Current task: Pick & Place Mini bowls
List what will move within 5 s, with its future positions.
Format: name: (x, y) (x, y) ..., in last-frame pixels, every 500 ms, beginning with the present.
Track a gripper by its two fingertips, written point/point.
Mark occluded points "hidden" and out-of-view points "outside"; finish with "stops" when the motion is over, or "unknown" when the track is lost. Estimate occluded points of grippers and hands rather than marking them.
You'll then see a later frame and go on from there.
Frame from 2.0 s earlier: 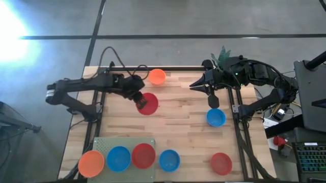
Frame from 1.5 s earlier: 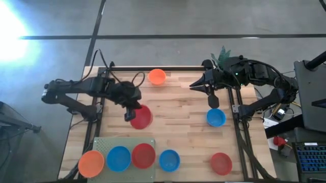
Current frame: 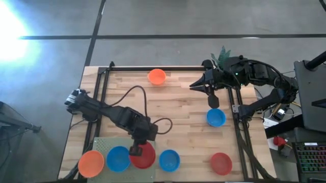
robot's left gripper: (145, 143)/(145, 143) (145, 143)/(144, 146) (142, 143)/(141, 147) (143, 134)/(143, 138) (144, 109)/(145, 113) (145, 97)/(146, 101) (143, 91)/(144, 95) stops
robot's right gripper: (190, 89)/(190, 87) (190, 89)/(190, 87) (190, 89)/(190, 87) (190, 89)/(190, 87) (190, 89)/(190, 87) (197, 98)/(197, 96) (203, 106)/(204, 105) (209, 111)/(210, 110) (207, 117)/(210, 116) (203, 121)/(206, 120) (204, 121)/(204, 121)

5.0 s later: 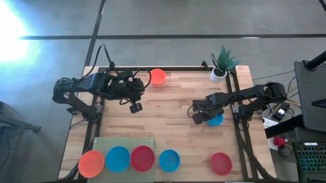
blue mini bowl: (214, 117) (196, 109) (180, 105) (174, 105) stops
robot's left gripper: (142, 89)/(143, 93) (142, 89)/(143, 93) (142, 89)/(143, 93) (142, 89)/(143, 93) (142, 89)/(143, 93) (142, 89)/(143, 93) (144, 89)/(145, 93) (152, 88)/(155, 91) (157, 93)/(160, 95) (160, 97)/(162, 99) (162, 100)/(165, 101)
robot's right gripper: (204, 121)/(204, 121) (191, 115)/(191, 115) (177, 111)/(177, 111) (171, 113)/(171, 113) (171, 113)/(171, 113) (172, 114)/(173, 111) (179, 98)/(181, 96) (187, 94)/(188, 92) (195, 90)/(196, 88) stops

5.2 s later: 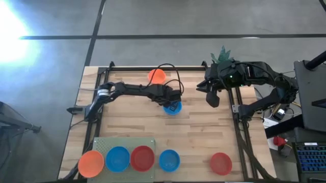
blue mini bowl: (172, 106) (172, 106) (164, 106) (154, 107) (144, 107) (131, 127) (117, 151) (116, 159) stops
robot's left gripper: (163, 101)/(165, 102) (162, 103)/(165, 105) (163, 105)/(164, 105) (159, 98)/(159, 98) (139, 96)/(139, 96) (125, 118)/(125, 118) (119, 139)/(119, 139) (119, 146)/(119, 146) (119, 147)/(119, 147) (119, 147)/(119, 148) (119, 146)/(119, 150)

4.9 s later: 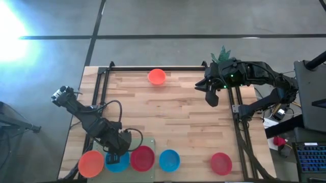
robot's left gripper: (119, 146)/(119, 150) (119, 145)/(119, 149) (126, 123)/(127, 127) (127, 115)/(128, 119) (127, 115)/(128, 119) (127, 111)/(128, 115) stops
robot's right gripper: (195, 88)/(195, 86) (195, 88)/(195, 86) (199, 94)/(199, 92) (192, 114)/(191, 112) (187, 123)/(187, 121) (186, 133)/(186, 131) (175, 145)/(175, 143) (172, 150)/(172, 148) (171, 153)/(171, 151) stops

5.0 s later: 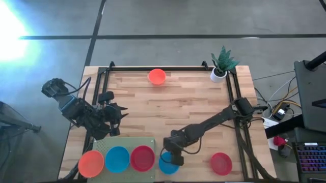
blue mini bowl: (169, 163) (171, 161) (172, 160) (169, 142) (166, 125) (164, 115) (163, 117) stops
robot's left gripper: (127, 109)/(128, 113) (127, 109)/(128, 113) (127, 109)/(128, 113) (127, 109)/(128, 113) (127, 109)/(128, 113) (127, 109)/(128, 113) (127, 109)/(128, 113) (127, 109)/(128, 113) (129, 110)/(130, 114) (140, 108)/(141, 111) (153, 106)/(155, 109)
robot's right gripper: (170, 154)/(170, 152) (173, 154)/(173, 152) (173, 152)/(173, 152) (173, 140)/(173, 140) (173, 115)/(173, 115) (168, 111)/(168, 111) (168, 113)/(168, 113) (167, 114)/(168, 112) (166, 106)/(168, 104) (174, 108)/(174, 106) (178, 117)/(178, 114)

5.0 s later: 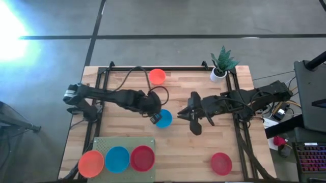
blue mini bowl: (162, 118) (162, 118) (162, 118) (162, 118) (161, 117) (157, 113) (138, 123) (120, 142) (115, 156) (115, 160) (115, 160)
robot's left gripper: (153, 106)/(155, 109) (156, 107)/(158, 109) (156, 108)/(158, 110) (157, 109)/(159, 111) (159, 112)/(159, 113) (156, 105)/(156, 105) (136, 106)/(136, 106) (122, 132)/(122, 132) (119, 145)/(119, 145) (119, 147)/(119, 148) (119, 147)/(119, 148)

